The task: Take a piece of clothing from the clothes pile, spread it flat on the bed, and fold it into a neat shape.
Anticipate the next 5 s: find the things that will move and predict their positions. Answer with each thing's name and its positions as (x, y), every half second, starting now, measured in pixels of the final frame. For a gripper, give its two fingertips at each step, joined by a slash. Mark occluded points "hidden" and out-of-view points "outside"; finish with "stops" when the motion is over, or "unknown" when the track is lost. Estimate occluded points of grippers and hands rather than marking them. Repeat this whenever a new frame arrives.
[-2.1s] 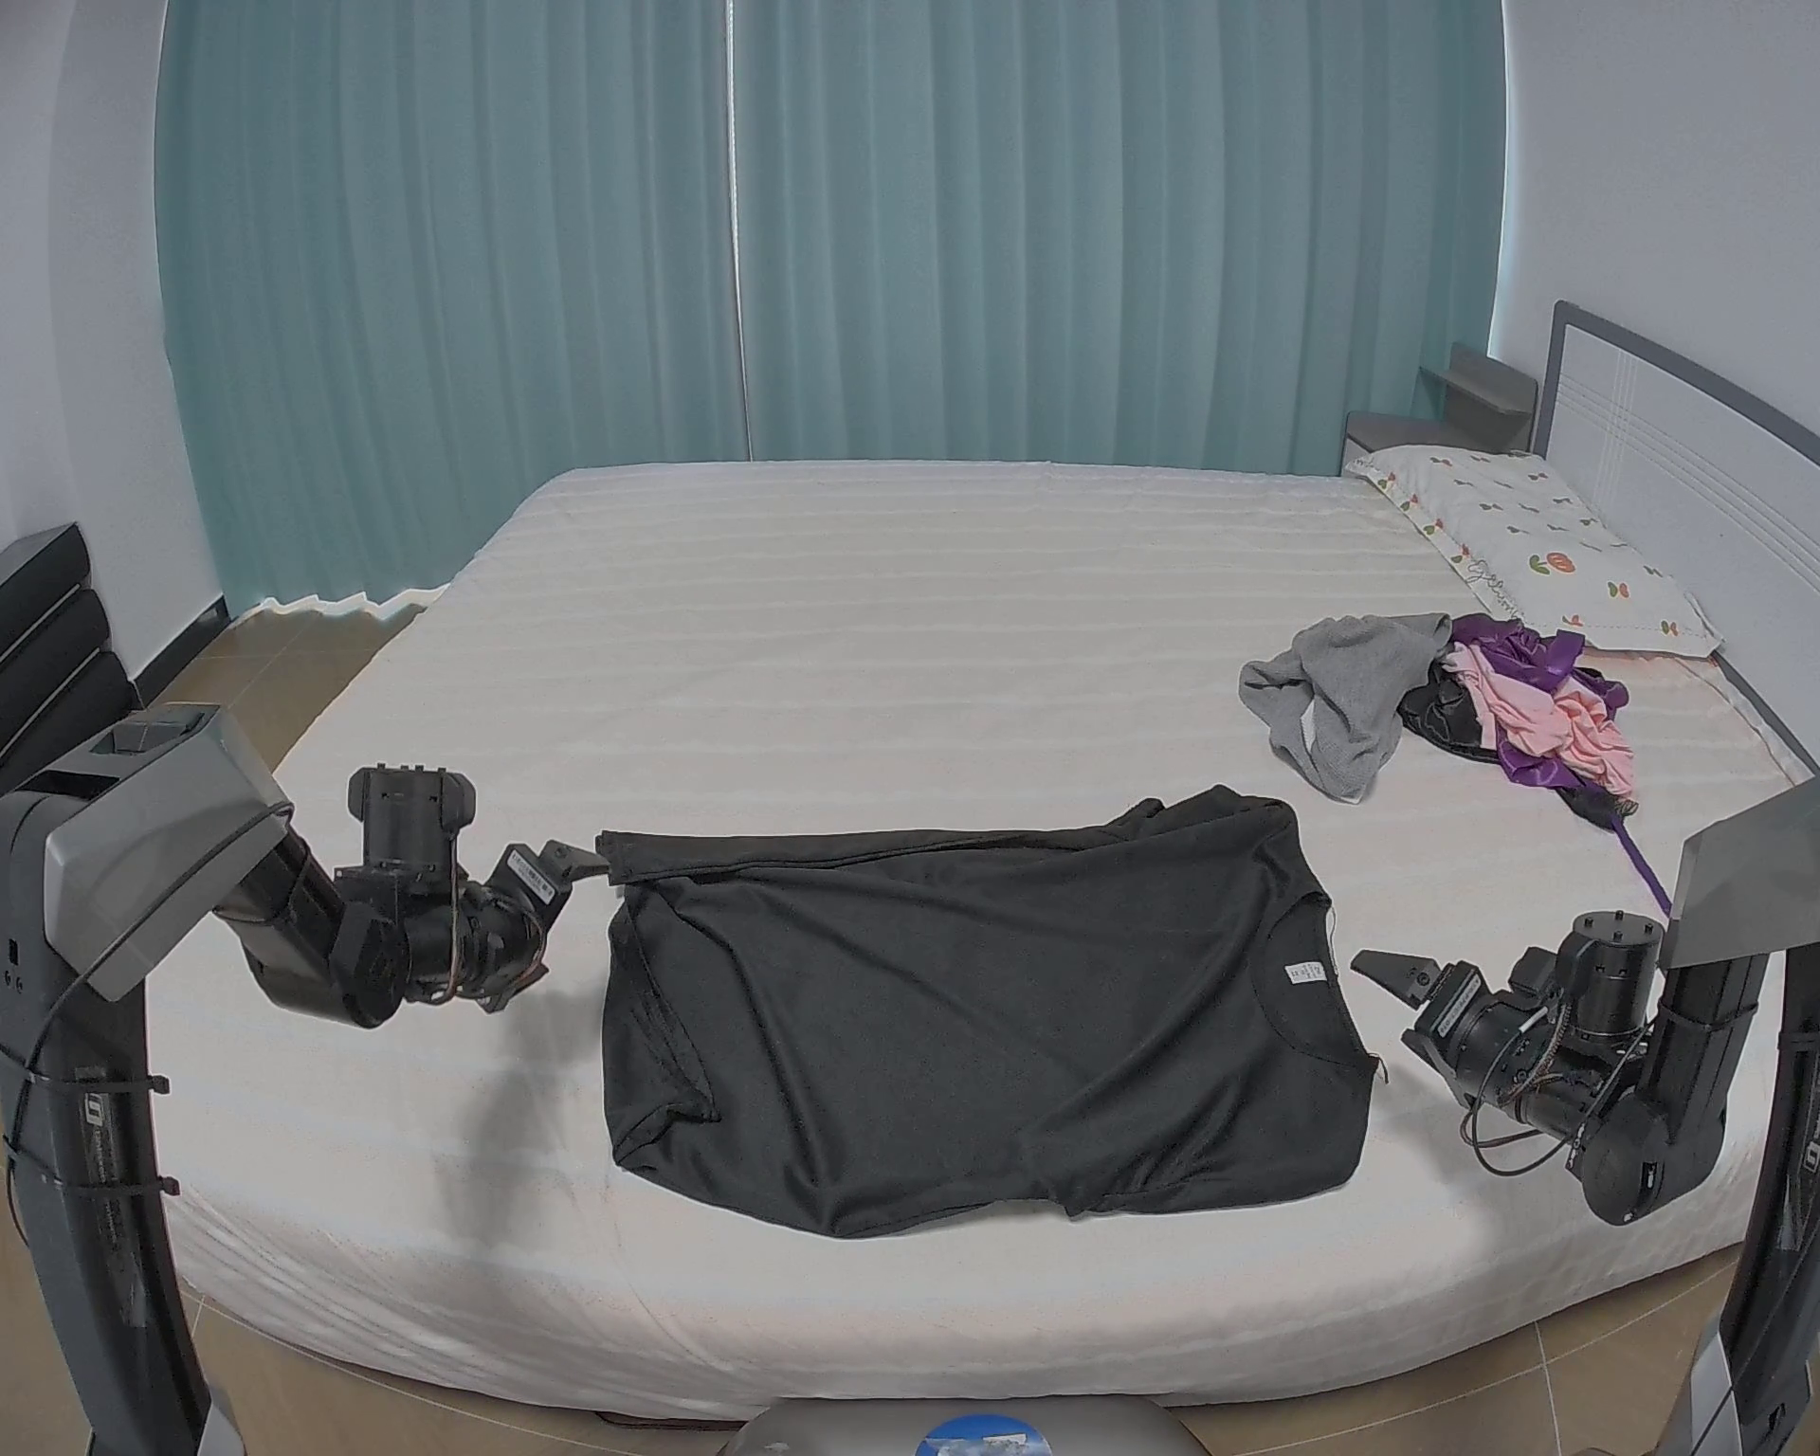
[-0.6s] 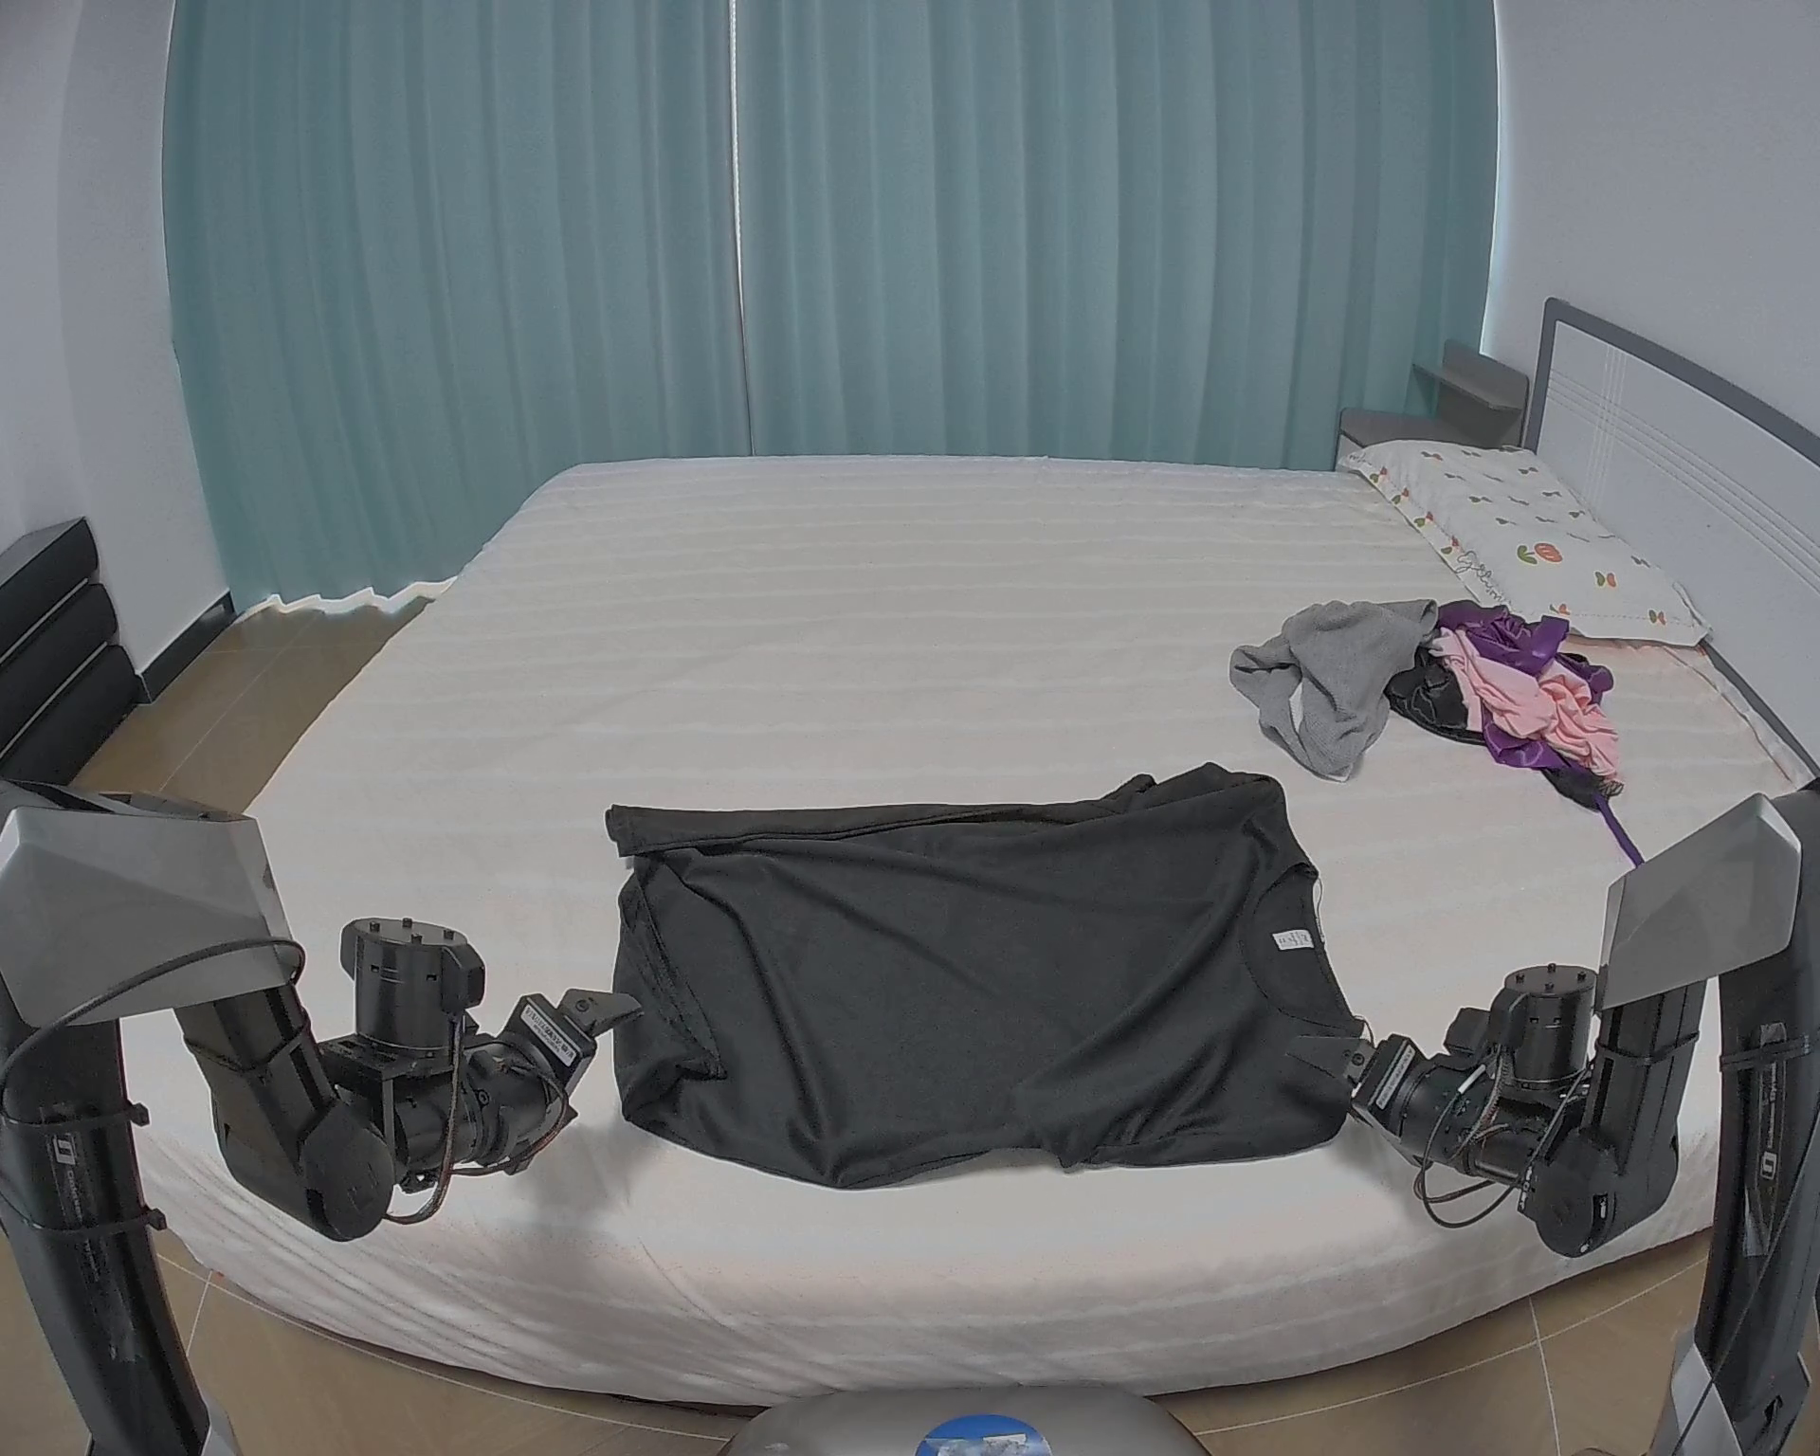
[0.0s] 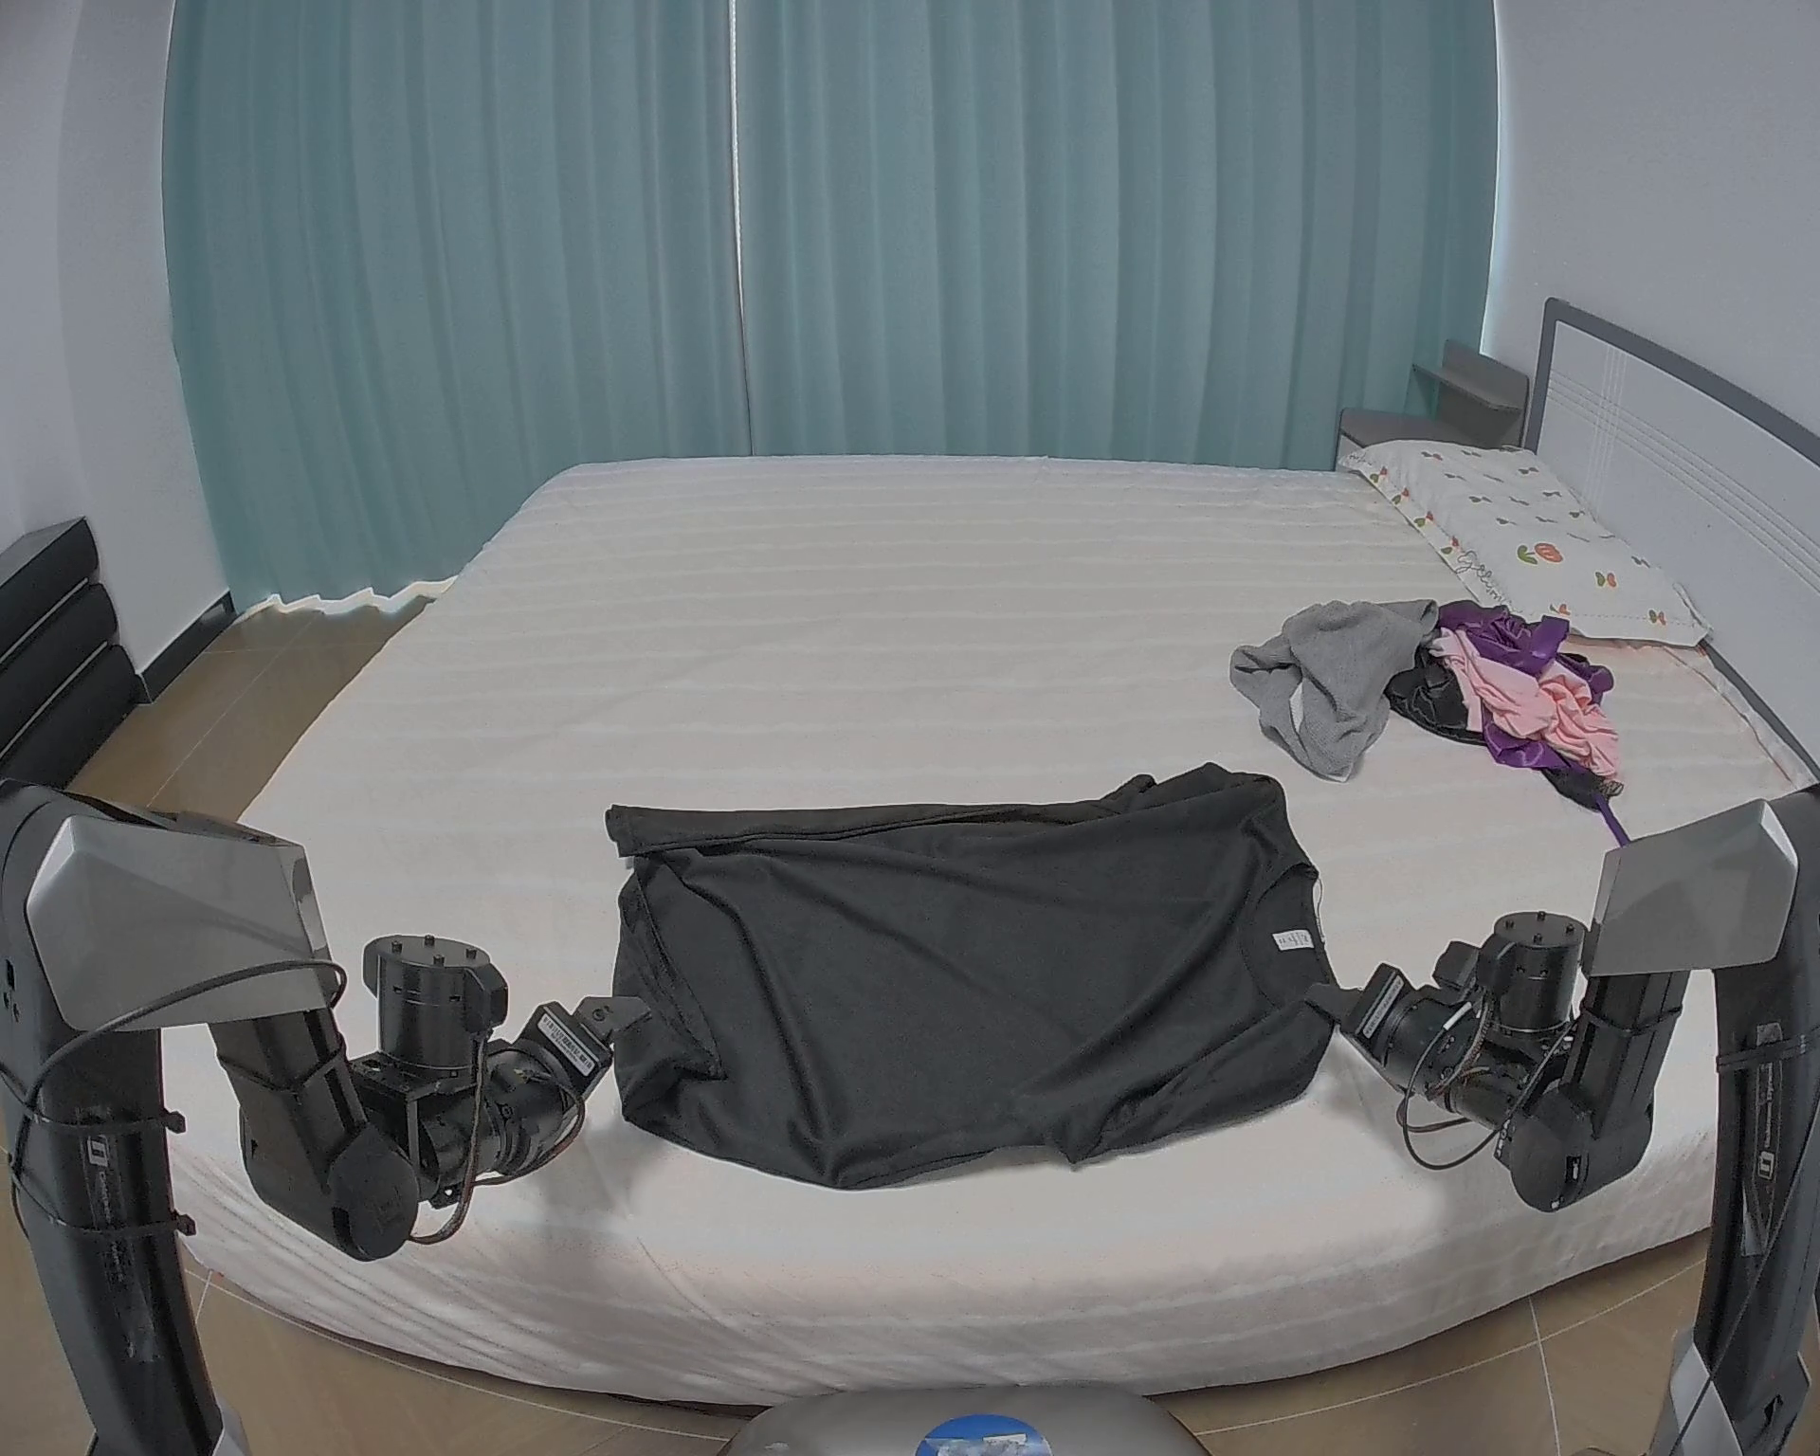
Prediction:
black T-shirt: (973, 975) (961, 958) (950, 941) (950, 941) (950, 941) (950, 941) (950, 941) (950, 941) (950, 941) (958, 945) (970, 950)
robot's right gripper: (1313, 999)/(1316, 1003) (1287, 905)/(1290, 909) (1262, 836)/(1266, 840) (1233, 832)/(1293, 897) (1223, 925)/(1289, 992) (1168, 978)/(1239, 1041) (1199, 1001)/(1205, 1006) (1202, 1004)/(1208, 1009) (1164, 961)/(1232, 1023) (1202, 994)/(1206, 998) (1243, 1007)/(1247, 1011)

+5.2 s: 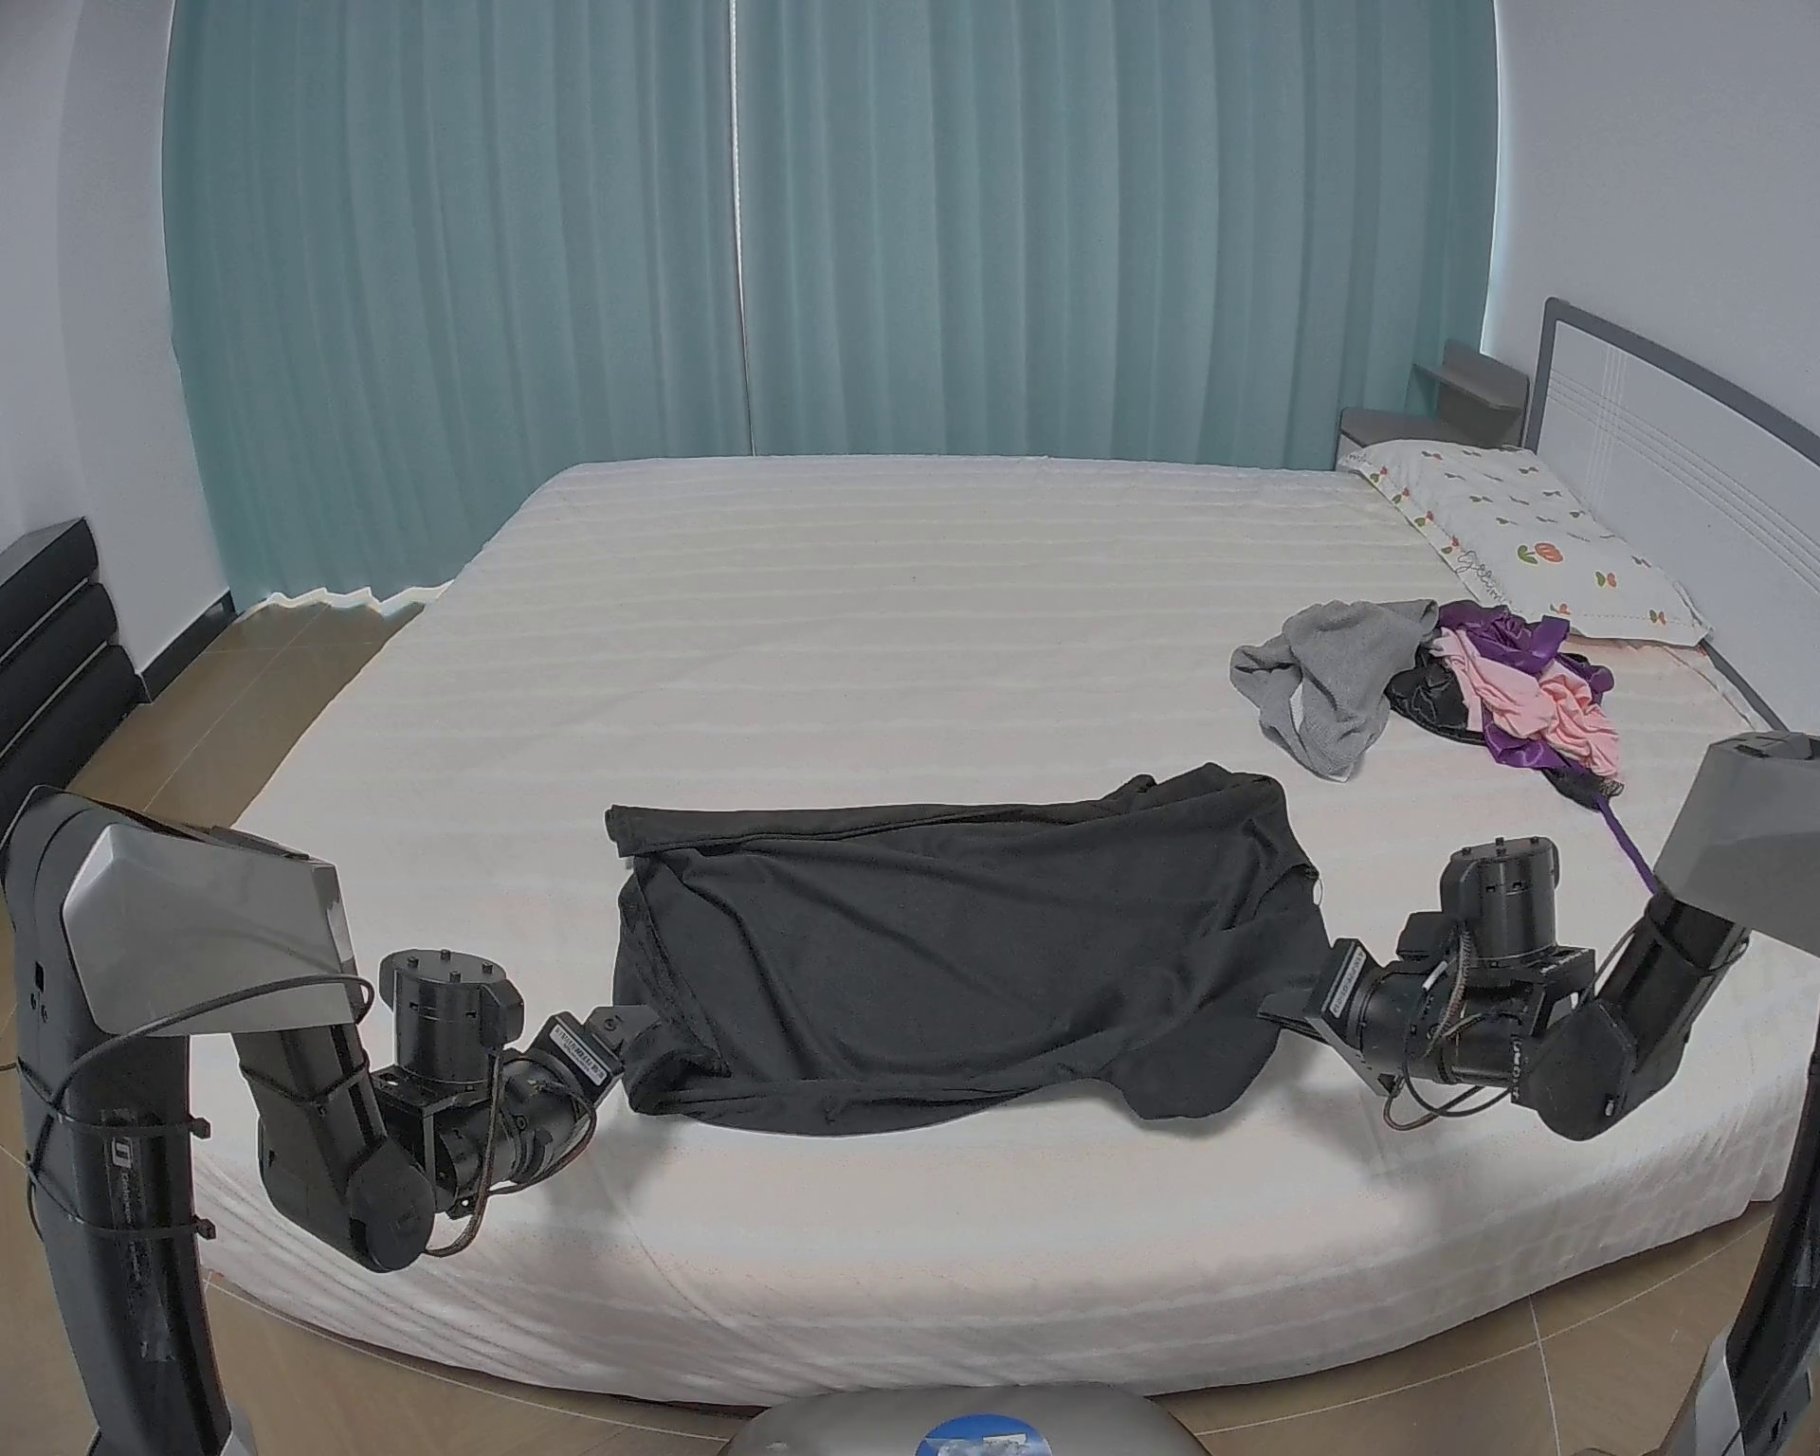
black T-shirt: (975, 953) (1005, 970) (1022, 988) (1027, 1004) stops
robot's left gripper: (581, 1110)/(650, 1021) (581, 1112)/(650, 1023) (580, 1115)/(649, 1026) (581, 1115)/(650, 1026) (581, 1115)/(650, 1026) (581, 1115)/(650, 1026) (580, 1115)/(650, 1026) (594, 1115)/(675, 1037) (607, 1074)/(708, 1017) (733, 1025)/(847, 973) (720, 1066)/(830, 1012)
robot's right gripper: (1266, 1011)/(1270, 1015) (1319, 1083)/(1323, 1086) (1334, 1168)/(1362, 1174) (1316, 1160)/(1409, 1183) (1302, 1129)/(1385, 1160) (1348, 1135)/(1352, 1137) (1379, 1088)/(1383, 1091) (1369, 1062)/(1418, 1095) (1357, 1054)/(1428, 1106) stops

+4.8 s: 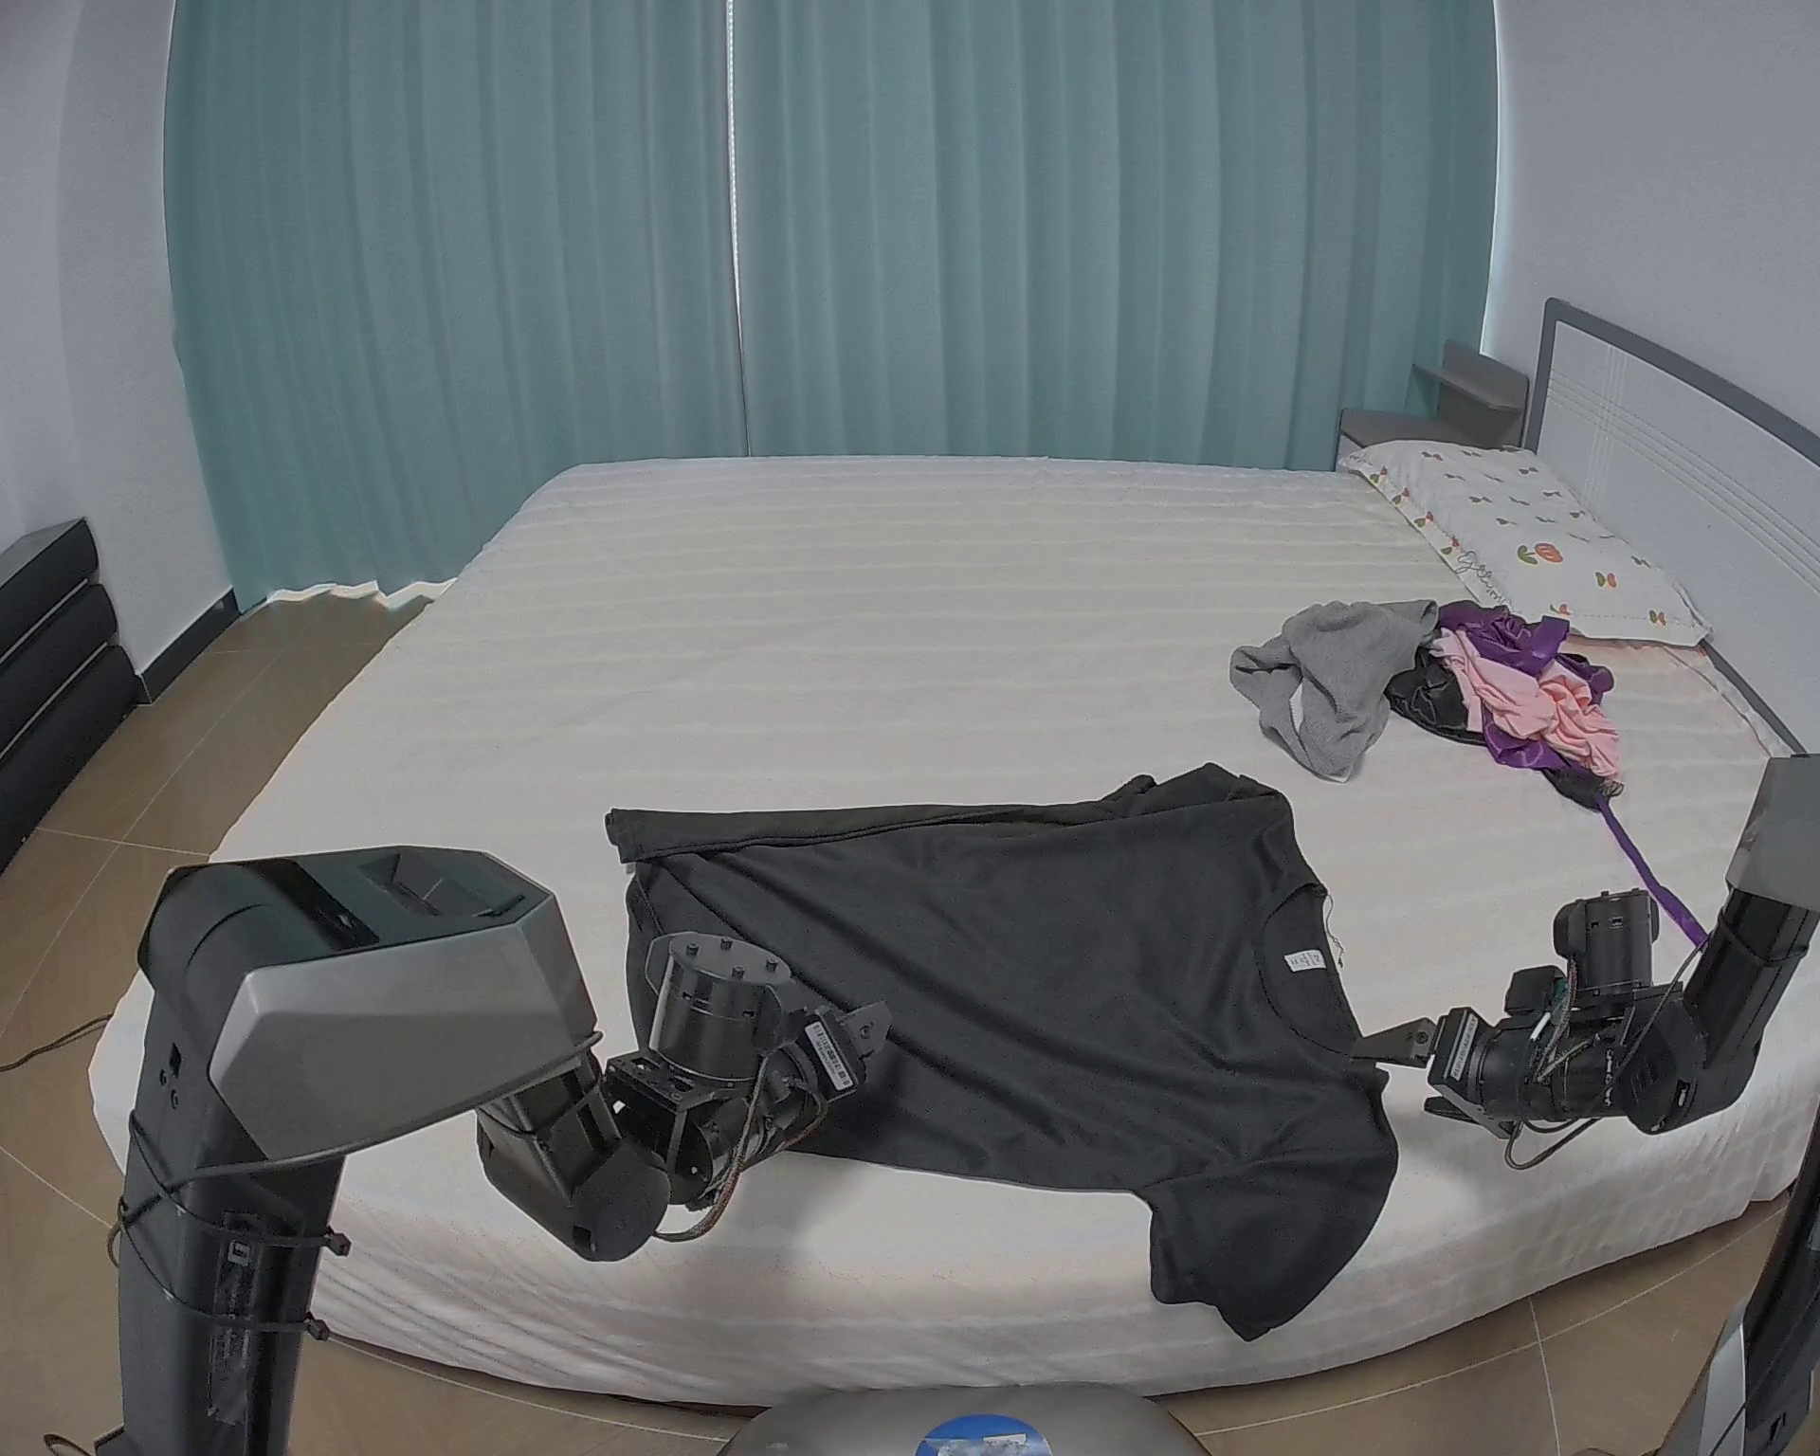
black T-shirt: (1035, 1001) (1024, 1001) (1012, 1004) (1012, 1004) (1011, 1004) (1003, 1009) (985, 1019) stops
robot's left gripper: (759, 1062)/(872, 1011) (637, 1090)/(742, 1034) (497, 1114)/(588, 1044) (512, 1109)/(598, 1036) (538, 1097)/(589, 1055) (530, 1114)/(536, 1109) (493, 1150)/(500, 1146) (484, 1164)/(491, 1160) (487, 1188)/(494, 1185) stops
robot's right gripper: (1357, 1056)/(1429, 1108) (1358, 1057)/(1429, 1110) (1357, 1061)/(1429, 1113) (1359, 1068)/(1431, 1119) (1357, 1091)/(1429, 1140) (1343, 1067)/(1411, 1123) (1316, 1020)/(1384, 1078) (1295, 1035)/(1368, 1089) (1347, 1015)/(1351, 1018) (1326, 964)/(1331, 968) (1320, 963)/(1388, 1020)

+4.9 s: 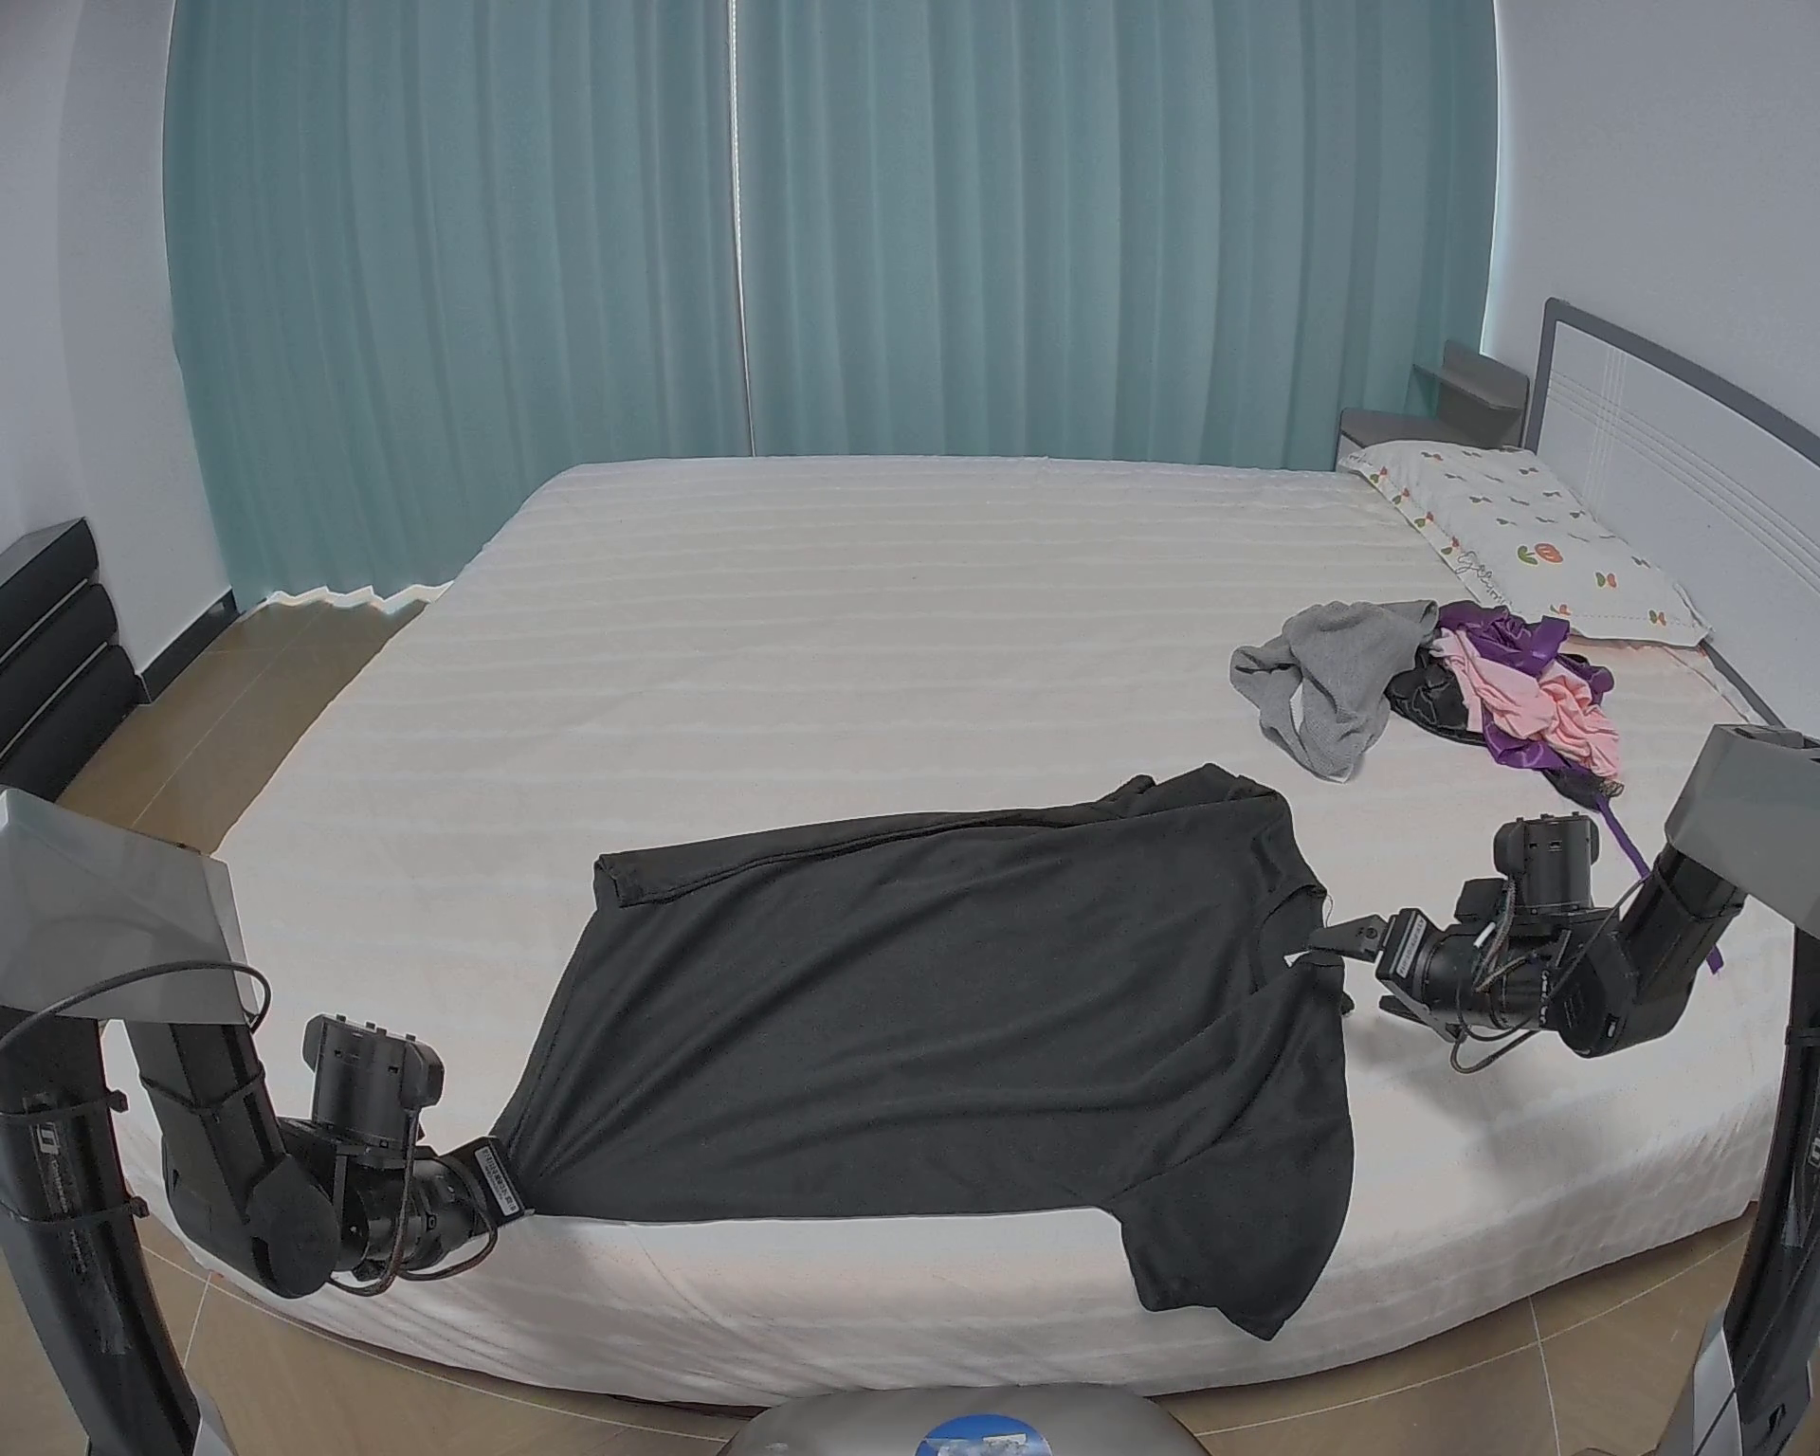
black T-shirt: (973, 1027) (973, 1027) (973, 1027) (976, 1034) (981, 1045) (983, 1053) (982, 1055) (981, 1057) (992, 1064) (1016, 1081) (1021, 1103)
robot's left gripper: (497, 1198)/(504, 1195) (503, 1202)/(510, 1199) (505, 1206)/(512, 1203) (507, 1210)/(514, 1207) (502, 1232)/(510, 1230) (516, 1256)/(524, 1254) (478, 1265)/(572, 1239) (449, 1197)/(552, 1150) (447, 1181)/(548, 1128) (467, 1167)/(563, 1102) (512, 1052)/(602, 978)
robot's right gripper: (1313, 947)/(1382, 1005) (1315, 1107)/(1390, 1140) (1276, 1162)/(1359, 1185) (1324, 1175)/(1329, 1176) (1386, 1174)/(1390, 1175) (1407, 1205)/(1411, 1205) (1358, 1206)/(1436, 1216) (1363, 1167)/(1434, 1203) (1369, 1146)/(1434, 1191) (1369, 1123)/(1431, 1170) (1368, 1120)/(1430, 1169)

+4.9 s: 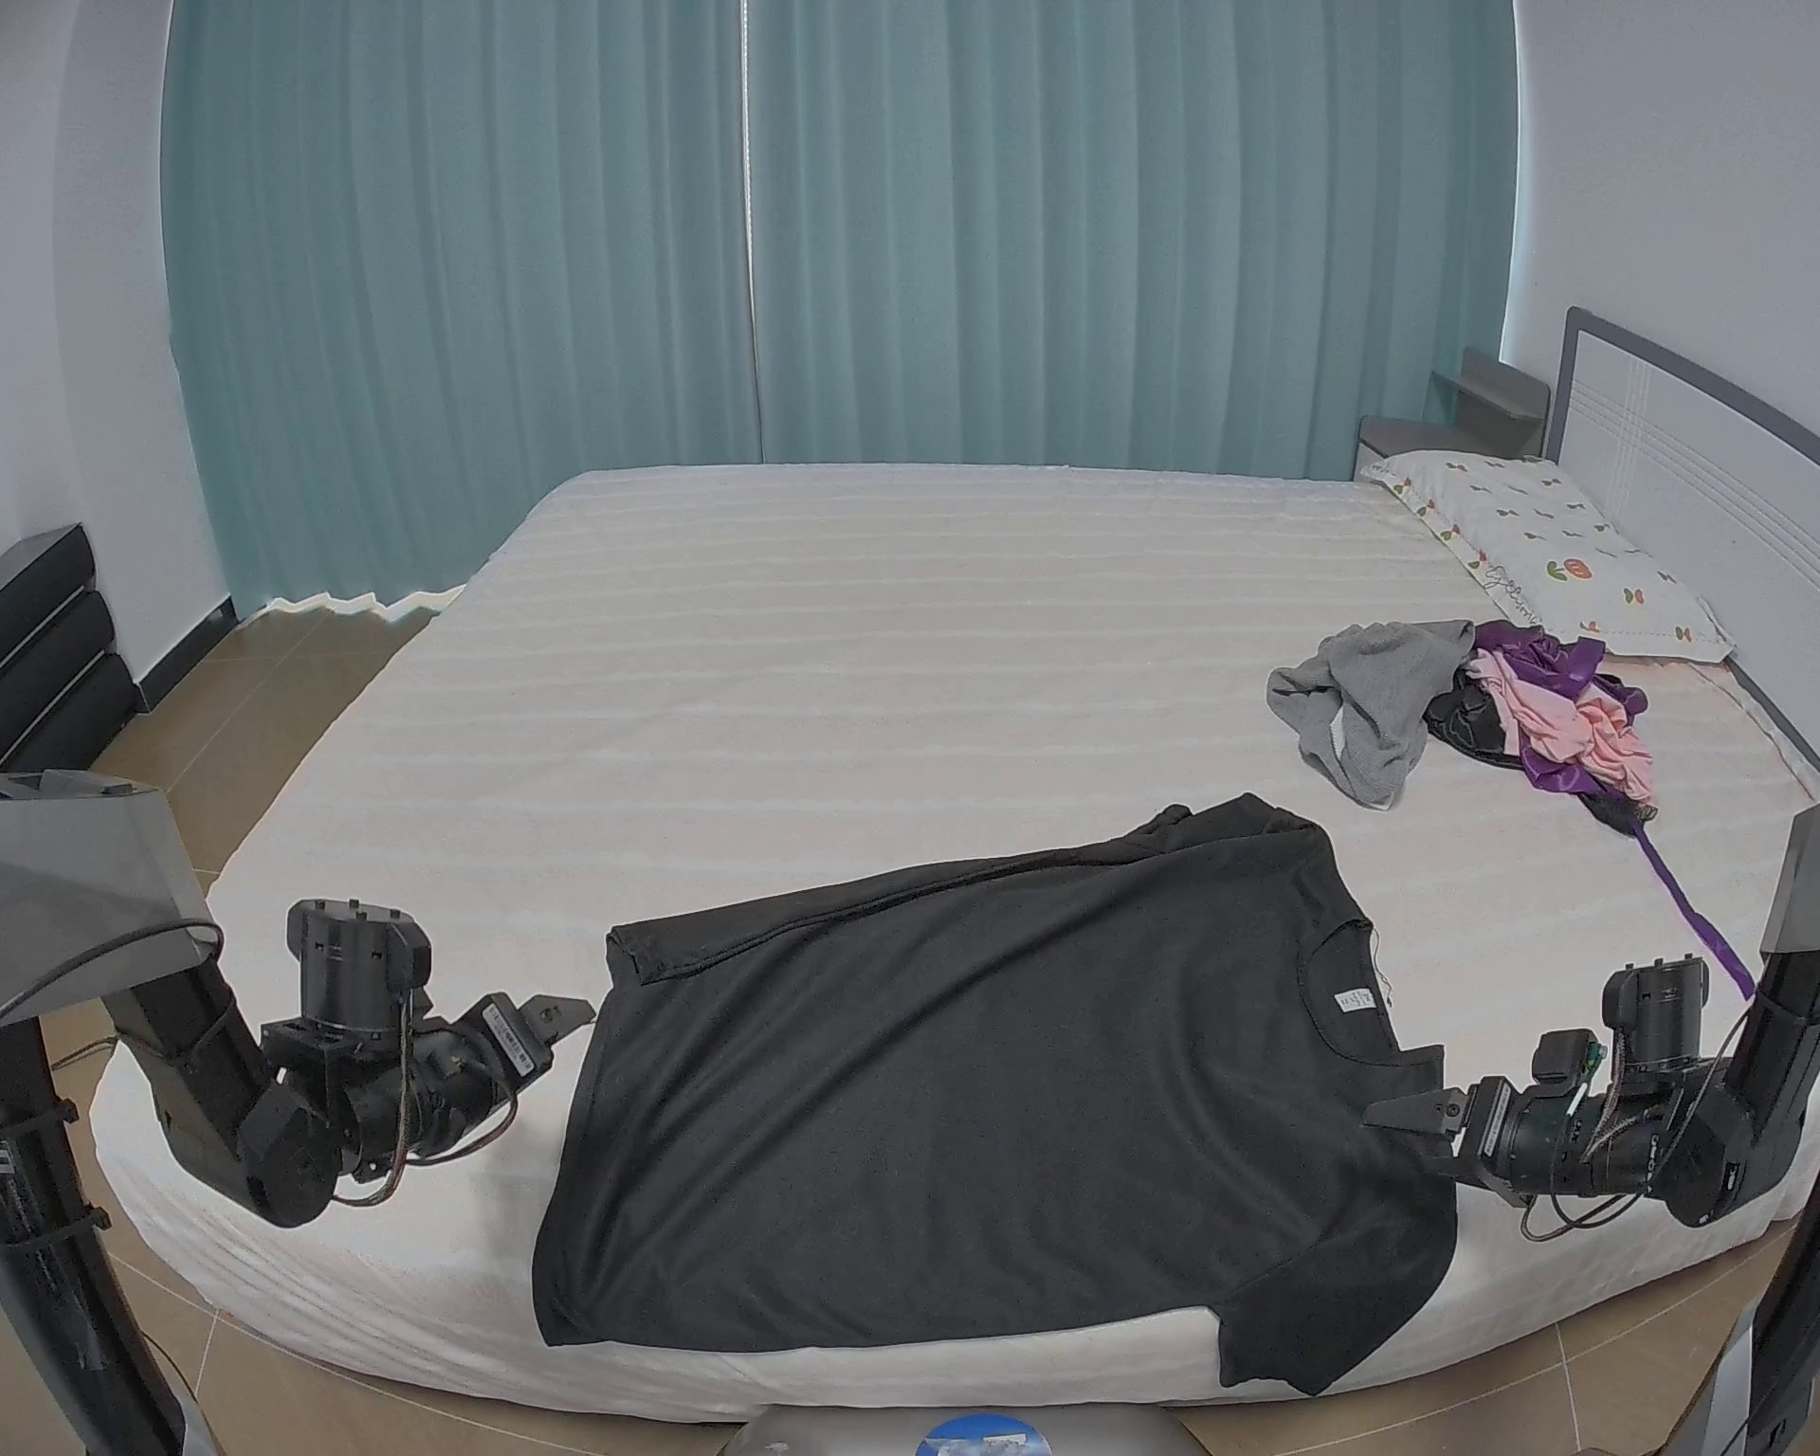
robot's left gripper: (497, 1087)/(588, 1015) (623, 980)/(716, 909) (691, 996)/(786, 932) (676, 924)/(756, 849) (585, 850)/(642, 764) (618, 877)/(680, 801) (638, 901)/(711, 839) (645, 859)/(655, 850) (622, 839)/(626, 835) (613, 888)/(682, 823) (656, 880)/(666, 872)

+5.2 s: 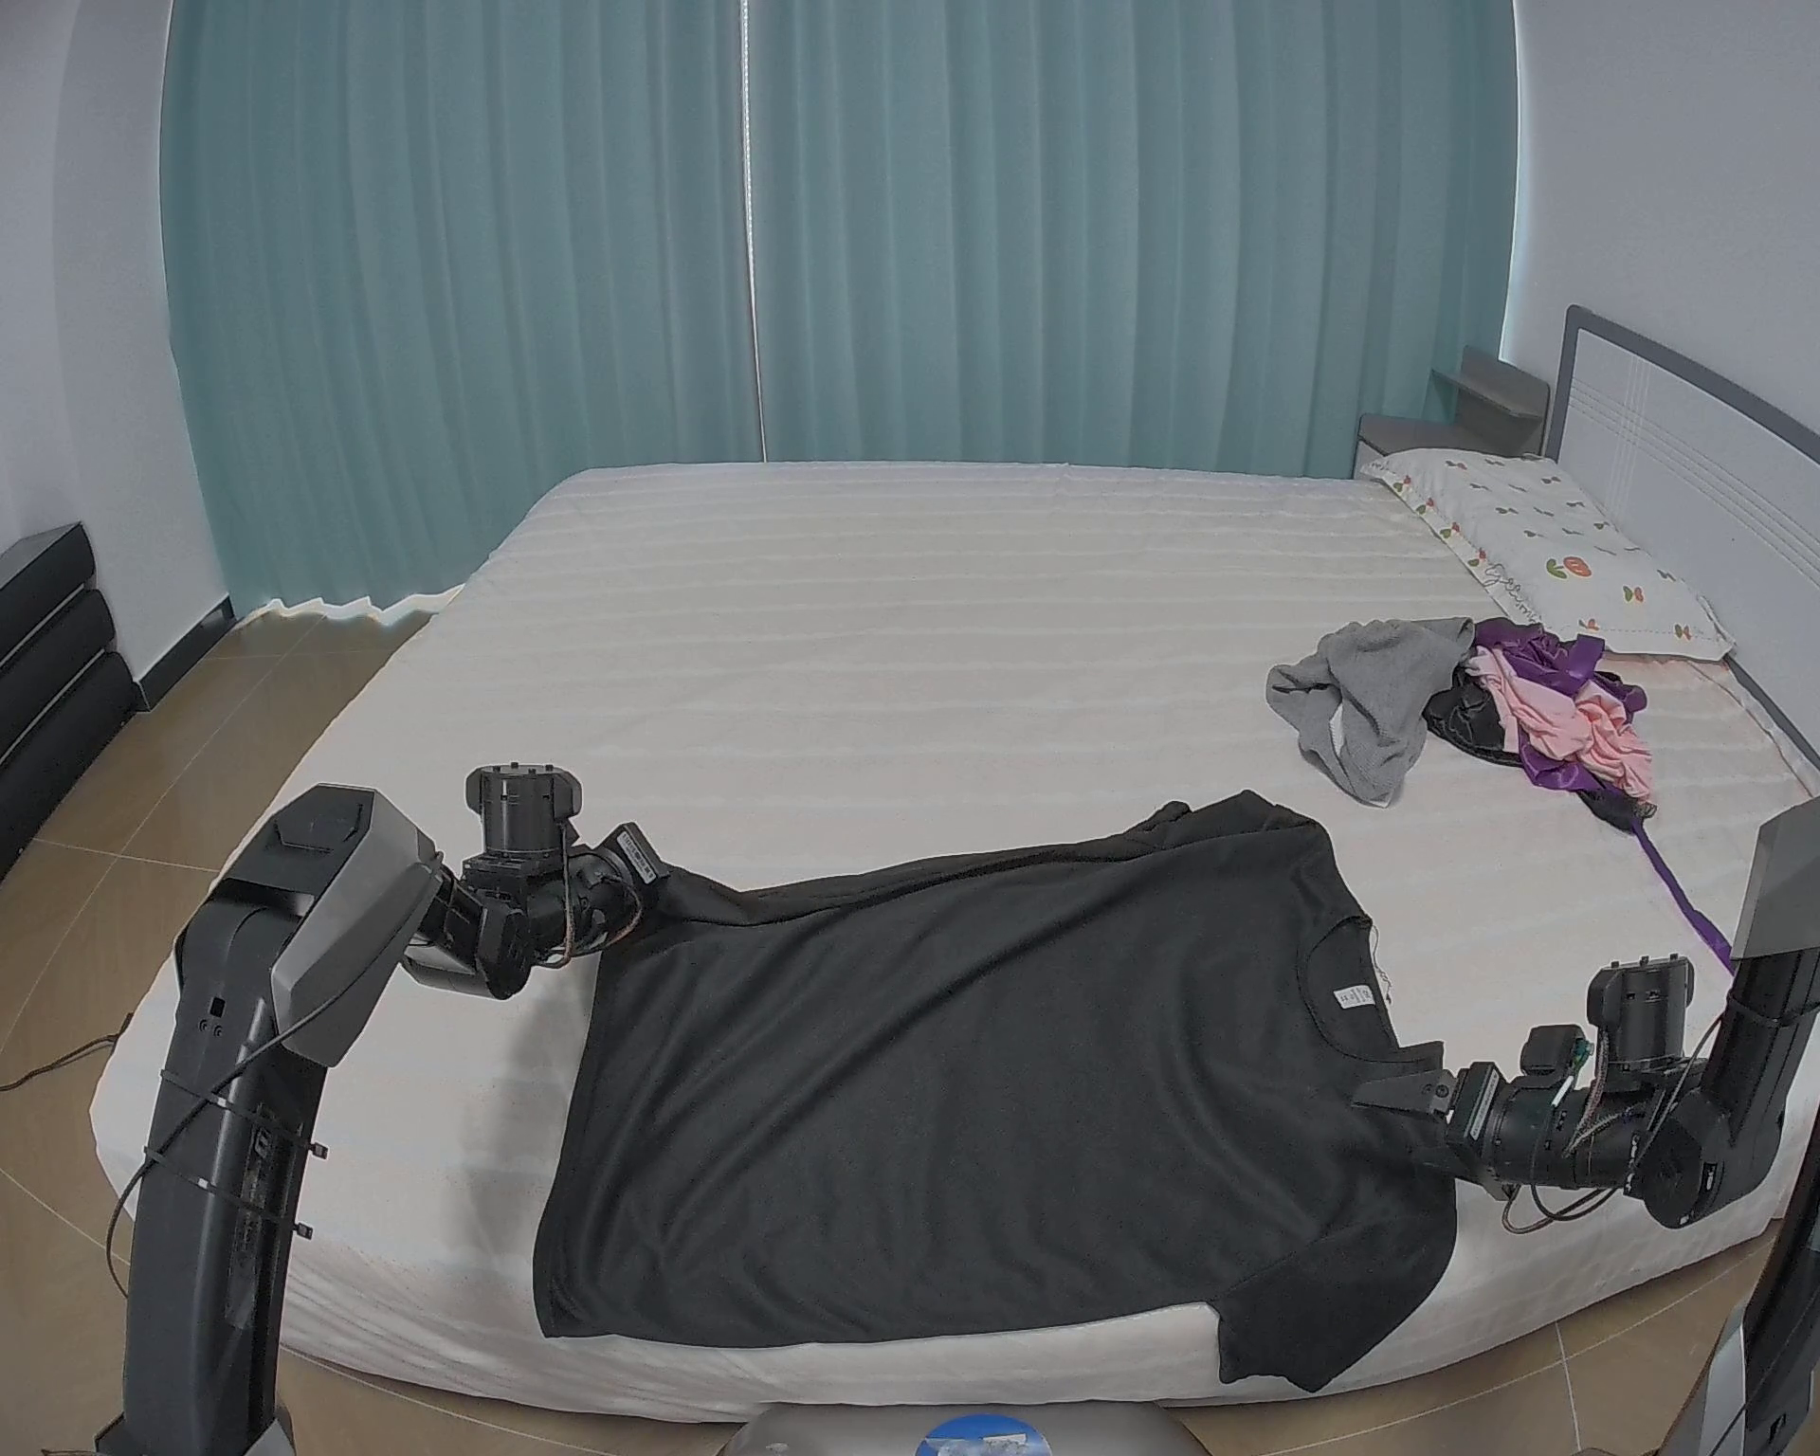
black T-shirt: (1012, 1095) (1004, 1078) (1004, 1078) (1004, 1080) (1004, 1082) (1004, 1083) (1004, 1081) (1002, 1064) (1002, 1048) (1005, 1058) (1007, 1064)
robot's left gripper: (654, 873)/(658, 870) (620, 814)/(623, 810) (605, 814)/(609, 809) (607, 820)/(610, 816) (616, 839)/(620, 835) (614, 843)/(618, 838) (615, 823)/(618, 819) (612, 791)/(616, 786) (598, 772)/(601, 767) (607, 790)/(610, 786) (599, 840)/(634, 794)
robot's right gripper: (1359, 1101)/(1416, 1159) (1364, 1087)/(1420, 1145) (1381, 961)/(1441, 1020) (1323, 875)/(1390, 934) (1296, 840)/(1363, 894) (1293, 842)/(1357, 892) (1322, 870)/(1326, 873) (1352, 820)/(1356, 823) (1366, 781)/(1370, 784) (1356, 804)/(1360, 807) (1327, 824)/(1365, 853)

